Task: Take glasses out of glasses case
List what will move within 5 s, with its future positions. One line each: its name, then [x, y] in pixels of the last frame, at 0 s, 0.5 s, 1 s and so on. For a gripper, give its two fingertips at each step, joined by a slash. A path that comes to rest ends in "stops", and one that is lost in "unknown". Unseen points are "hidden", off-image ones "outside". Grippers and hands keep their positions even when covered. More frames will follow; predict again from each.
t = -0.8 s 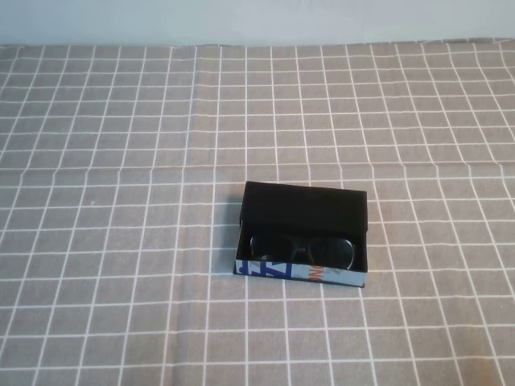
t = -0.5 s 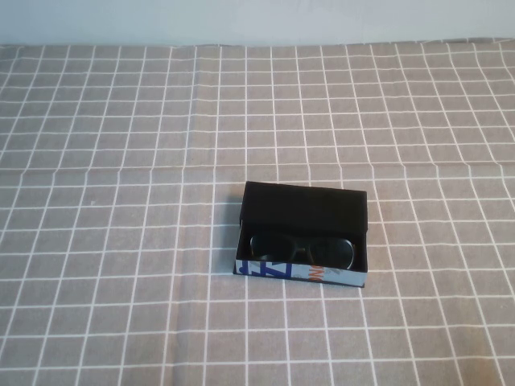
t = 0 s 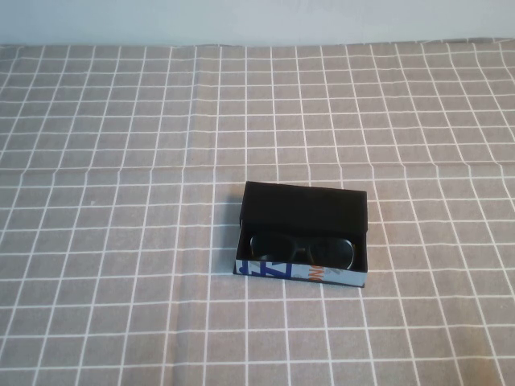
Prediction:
black-framed glasses: [302, 251] [302, 251] [302, 251] [302, 251] [302, 251] [302, 251] [303, 254] [304, 257] [306, 252] [314, 219] [380, 157]
robot's right gripper: outside outside outside outside [513, 114]/[513, 114] [374, 159]/[374, 159] [308, 235]/[308, 232] [303, 260]/[307, 240] [303, 258]/[305, 251] [305, 235]/[305, 234] [373, 141]/[374, 140]

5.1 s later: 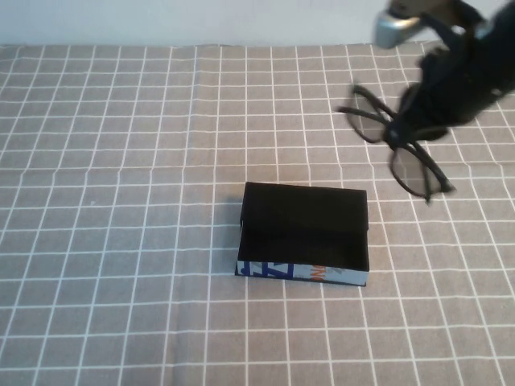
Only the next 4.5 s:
black-framed glasses: [397, 143] [435, 253] [440, 262] [437, 263] stops
robot's right gripper: [396, 141]/[397, 140] [437, 241]/[439, 241] [436, 233]/[450, 236] outside outside outside outside outside outside outside

